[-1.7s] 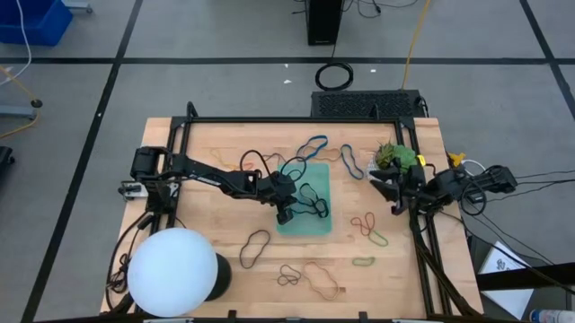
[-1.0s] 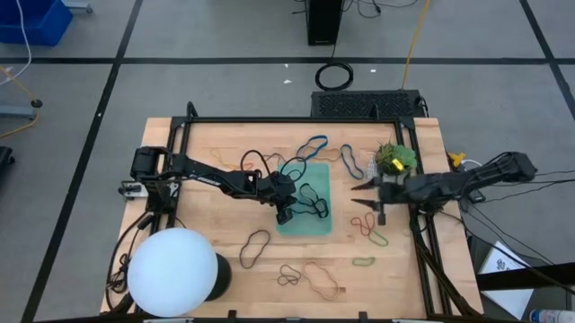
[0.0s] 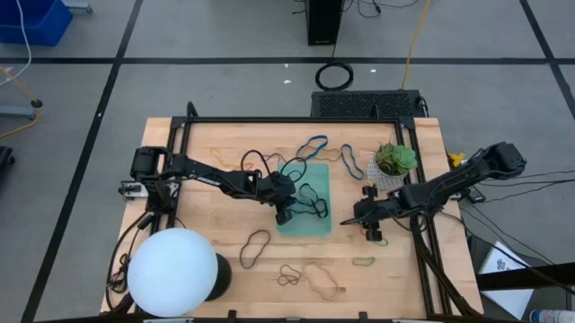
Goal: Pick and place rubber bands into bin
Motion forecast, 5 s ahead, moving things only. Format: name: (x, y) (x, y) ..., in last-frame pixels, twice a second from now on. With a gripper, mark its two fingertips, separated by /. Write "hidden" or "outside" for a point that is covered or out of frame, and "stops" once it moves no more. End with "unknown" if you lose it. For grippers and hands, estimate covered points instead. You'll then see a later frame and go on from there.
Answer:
red rubber band: (364, 223) (364, 223) (363, 223) (356, 216) (337, 203) (323, 188) (313, 202) (305, 210) stops
robot's right gripper: (355, 222)/(354, 214) (355, 221)/(355, 216) (356, 218)/(356, 218) (352, 209)/(352, 209) (341, 196)/(341, 196) (328, 180)/(328, 180) (311, 197)/(311, 197) (309, 202)/(309, 202) (309, 203)/(309, 202) (311, 205)/(311, 199) (330, 209)/(329, 203)

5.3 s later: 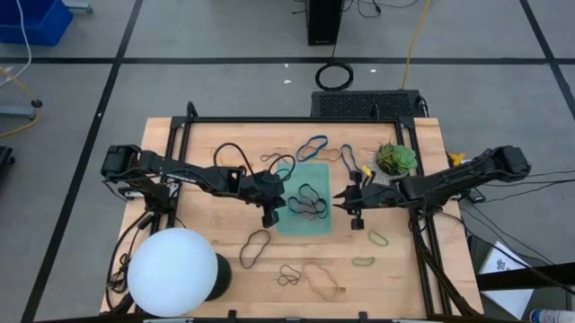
robot's left gripper: (285, 202)/(286, 205) (280, 207)/(281, 210) (275, 212)/(275, 215) (276, 207)/(276, 210) (275, 202)/(276, 213) (268, 208)/(269, 222) (264, 216)/(264, 228) (264, 215)/(265, 226) (264, 225)/(263, 235) stops

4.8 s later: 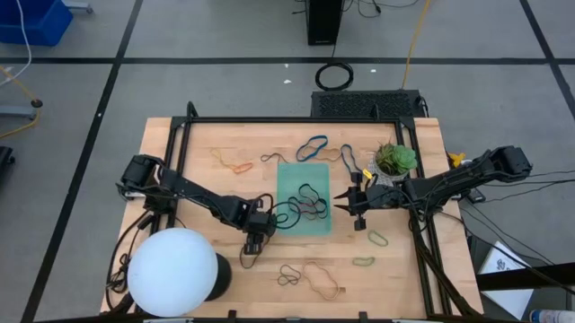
large dark gray rubber band: (254, 249) (254, 249) (265, 236) (276, 224) (288, 205) (293, 213) stops
robot's left gripper: (263, 226)/(263, 236) (263, 229)/(263, 230) (263, 224)/(263, 225) (280, 203)/(280, 204) (295, 196)/(295, 197) (304, 197)/(304, 198) stops
robot's right gripper: (334, 204)/(333, 198) (334, 204)/(333, 198) (333, 204)/(333, 198) (333, 204)/(333, 198) (333, 204)/(333, 198) (333, 204)/(333, 198) (333, 204)/(333, 198) (333, 204)/(333, 198) (345, 221)/(344, 215) (366, 235)/(365, 229) (371, 236)/(370, 230)

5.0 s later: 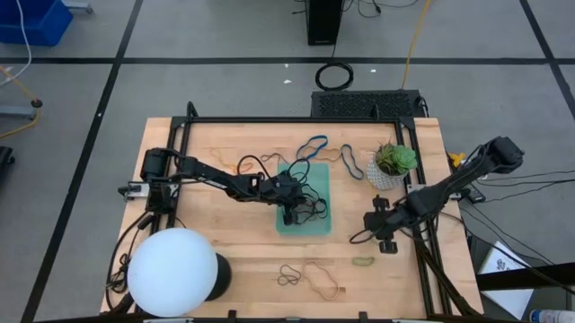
green rubber band: hidden hidden hidden hidden hidden (330, 213) (321, 211) (315, 209) stops
robot's left gripper: (306, 198)/(306, 201) (306, 198)/(306, 201) (306, 198)/(306, 201) (306, 198)/(306, 201) (304, 194)/(304, 197) (299, 193)/(300, 195) (293, 185)/(294, 187) (285, 171)/(286, 173) (273, 162)/(274, 164) stops
robot's right gripper: (371, 236)/(370, 230) (373, 234)/(372, 229) (372, 235)/(371, 229) (372, 233)/(372, 232) (361, 223)/(361, 223) (333, 214)/(333, 214) (317, 207)/(317, 207) (313, 206)/(313, 206) (314, 205)/(314, 204) (316, 204)/(316, 200) (321, 216)/(320, 207)

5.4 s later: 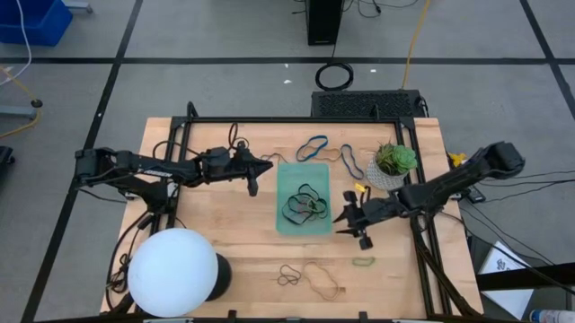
green rubber band: (363, 261) (363, 261) (363, 261) (363, 261) (363, 261) (362, 260) (356, 252) (349, 241) (341, 230) (329, 223) (316, 216)
robot's right gripper: (335, 232)/(333, 223) (353, 251)/(348, 243) (358, 261)/(353, 253) (358, 262)/(354, 253) (359, 262)/(355, 253) (358, 262)/(355, 254) (358, 260)/(357, 258) (356, 262)/(356, 262) (341, 236)/(341, 236) (322, 205)/(322, 205) (311, 203)/(311, 203)

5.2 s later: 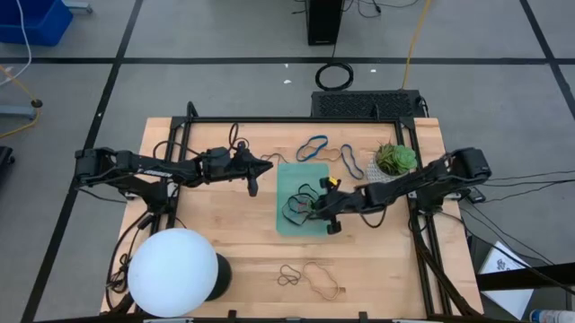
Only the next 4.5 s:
robot's right gripper: (311, 206)/(311, 206) (311, 206)/(310, 205) (311, 209)/(310, 202) (313, 222)/(310, 210) (315, 251)/(311, 239) (310, 263)/(306, 253) (309, 272)/(305, 263) (307, 265)/(304, 258) (309, 265)/(307, 261) (311, 264)/(309, 260)

